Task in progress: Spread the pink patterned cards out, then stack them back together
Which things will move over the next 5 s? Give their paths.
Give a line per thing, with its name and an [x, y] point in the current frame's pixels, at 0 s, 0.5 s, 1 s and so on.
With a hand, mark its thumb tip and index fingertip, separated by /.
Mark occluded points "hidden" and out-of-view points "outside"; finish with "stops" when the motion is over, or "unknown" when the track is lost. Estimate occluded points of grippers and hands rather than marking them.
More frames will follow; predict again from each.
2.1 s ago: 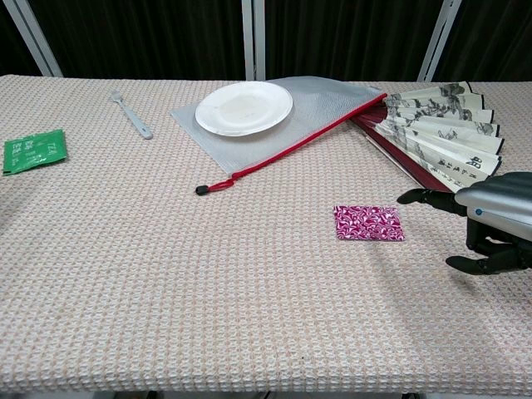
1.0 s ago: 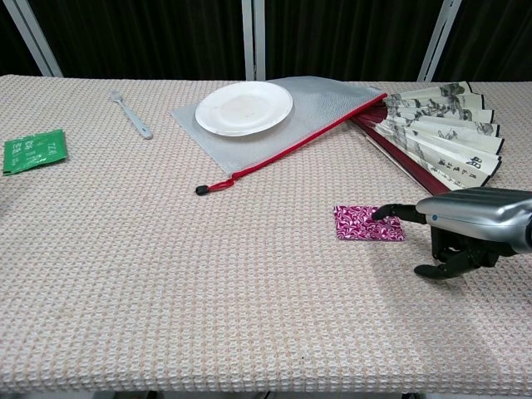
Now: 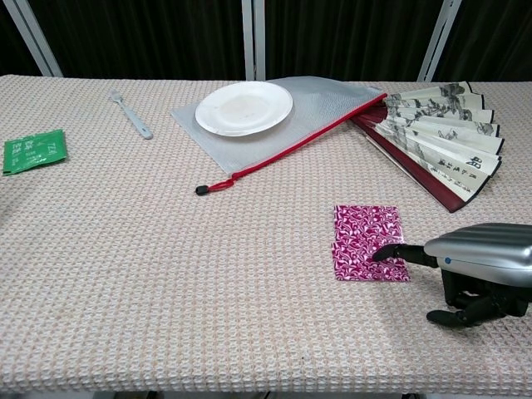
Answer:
pink patterned card: [371, 262] [377, 276] stops
pink patterned card: [370, 230] [370, 232] [370, 232] [367, 231] [336, 229] [303, 223] [285, 212] stops
silver and black robot hand: [429, 316]/[374, 258] [438, 326]/[381, 265] [431, 292]/[380, 234] [423, 287]/[377, 234] [391, 282]/[348, 232] [354, 271]/[316, 226] [337, 245]/[303, 202] [361, 191]/[332, 145] [394, 234]/[363, 172] [379, 242]/[356, 191] [373, 241]/[358, 202]

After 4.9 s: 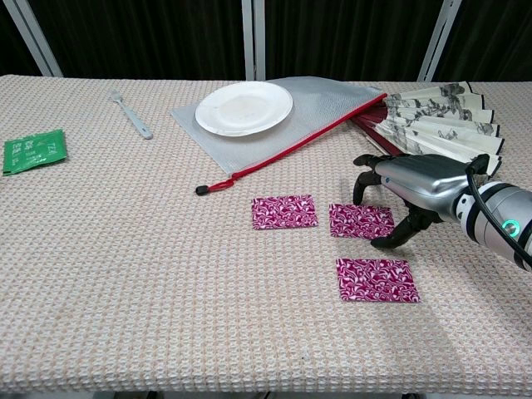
pink patterned card: [362, 221] [361, 217] [357, 219] [382, 264] [382, 269] [377, 273] [374, 273] stops
silver and black robot hand: [372, 243]/[357, 203] [373, 234]/[361, 199] [372, 238]/[359, 204] [399, 282]/[378, 243] [396, 288]/[380, 249] [390, 292]/[373, 254] [390, 298]/[367, 249] [391, 298]/[365, 246] [362, 244]/[341, 195] [318, 234]/[302, 187] [299, 232]/[287, 191]

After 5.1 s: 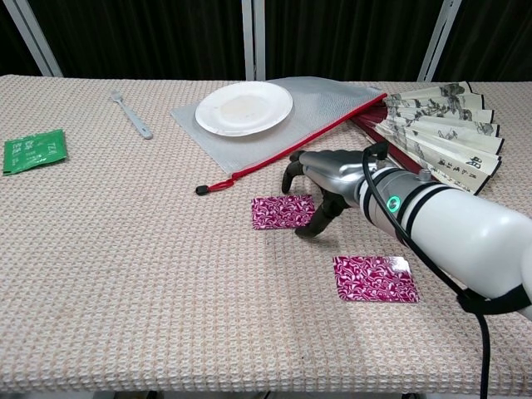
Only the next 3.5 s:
pink patterned card: [284, 212] [285, 213] [315, 217] [370, 241] [384, 268] [379, 274] [378, 276] [378, 278]
silver and black robot hand: [297, 232]/[285, 191] [295, 231]/[288, 195] [329, 235]/[320, 200] [389, 261]/[373, 221] [405, 289]/[387, 246] [398, 295]/[381, 251] [399, 298]/[378, 251] [401, 301]/[376, 251]

